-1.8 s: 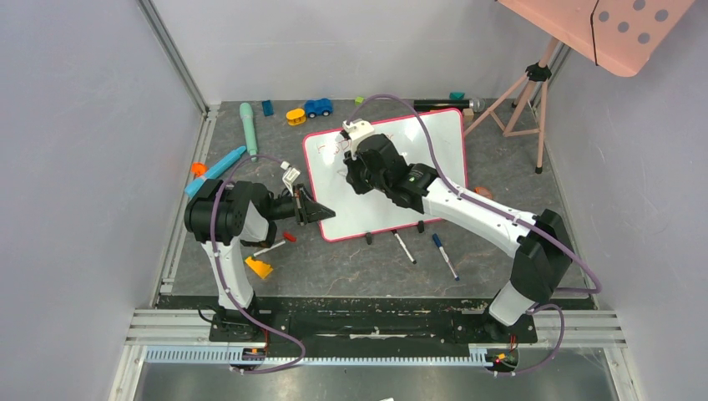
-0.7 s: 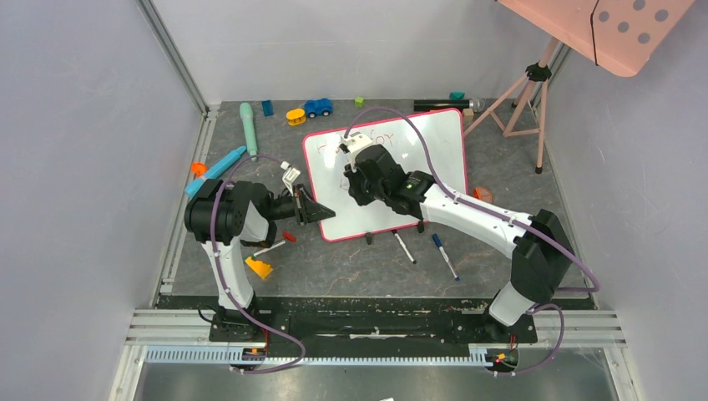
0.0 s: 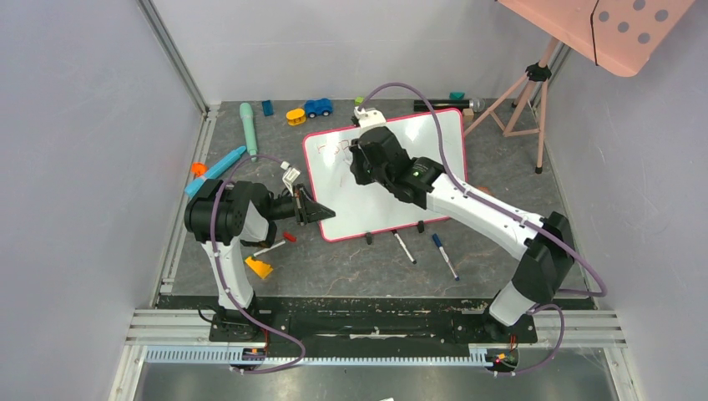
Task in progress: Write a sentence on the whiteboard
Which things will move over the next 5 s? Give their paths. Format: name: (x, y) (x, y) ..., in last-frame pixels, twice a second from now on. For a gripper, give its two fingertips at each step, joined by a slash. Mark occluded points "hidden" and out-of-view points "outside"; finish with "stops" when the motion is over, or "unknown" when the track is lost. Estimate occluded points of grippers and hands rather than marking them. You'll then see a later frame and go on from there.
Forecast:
red whiteboard marker: (356, 164) (356, 172) (356, 179) (353, 178) (353, 179) (356, 186) (357, 188) (355, 185) (353, 182) (357, 182) (359, 184)
robot's right gripper: (354, 166)/(356, 166) (355, 185)/(356, 184) (352, 180)/(354, 179) (352, 179)/(353, 178) (352, 180)/(354, 179) (355, 189)/(357, 188) (356, 190)/(357, 189) (354, 186)/(356, 185) (354, 183)/(356, 182) (357, 183)/(359, 182) (360, 187)/(361, 186)

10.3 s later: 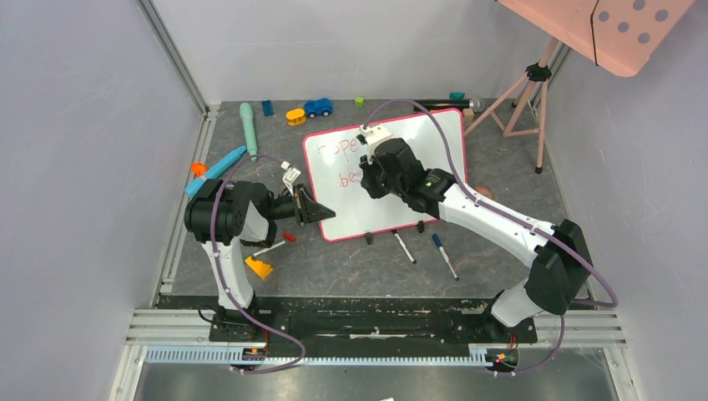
red whiteboard marker: (367, 178) (372, 170) (371, 171) (371, 171) (372, 171) (371, 170) (371, 169) (372, 172) (375, 180) (377, 174) (378, 168)
robot's right gripper: (365, 181)/(366, 180) (370, 171)/(371, 170) (369, 173)/(370, 172) (371, 173)/(372, 172) (372, 172)/(374, 172) (373, 169)/(374, 168) (371, 170)/(372, 170) (370, 173)/(372, 172) (373, 184)/(374, 183) (375, 180)/(377, 179) (377, 167)/(379, 167)

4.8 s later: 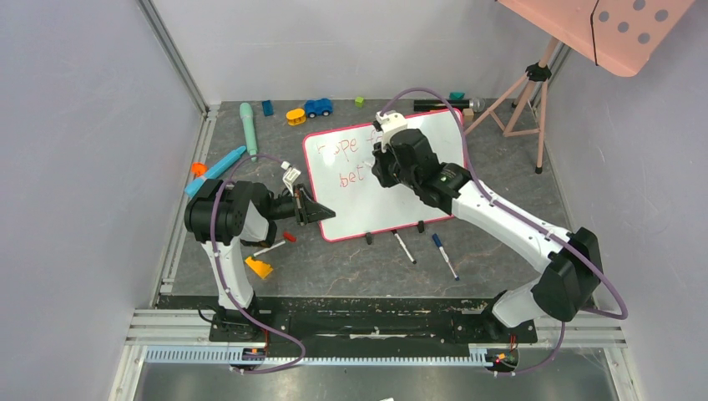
red whiteboard marker: (378, 167) (379, 168) (379, 169) (380, 169) (381, 168) (380, 167) (379, 169) (384, 181) (386, 178) stops
robot's right gripper: (376, 168)/(378, 167) (376, 171)/(378, 170) (378, 171)/(379, 170) (380, 172)/(382, 171) (380, 168)/(382, 167) (378, 167)/(380, 166) (378, 170)/(379, 169) (382, 184)/(383, 183) (384, 180)/(386, 179) stops

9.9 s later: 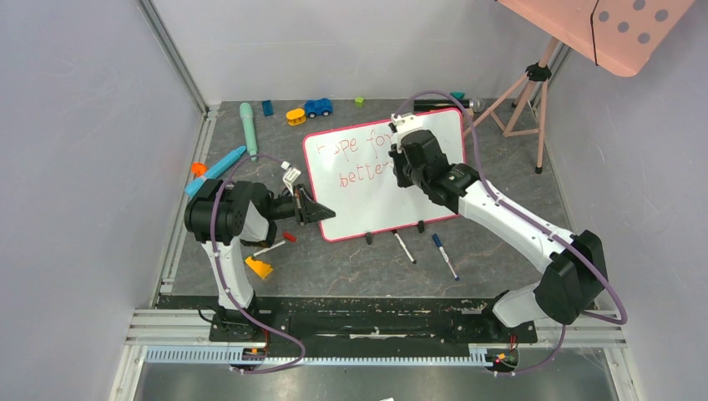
red whiteboard marker: (396, 167) (399, 174) (399, 166) (409, 164) (413, 179) (417, 182) (418, 174) (417, 170) (415, 170) (414, 174) (410, 166)
robot's right gripper: (398, 169)/(399, 168) (400, 176)/(401, 175) (400, 168)/(402, 167) (407, 163)/(408, 163) (411, 193)/(412, 192) (414, 183)/(416, 183) (414, 175)/(415, 174) (415, 171)/(417, 171) (411, 171)/(413, 170) (411, 175)/(413, 174) (415, 170)/(417, 170)

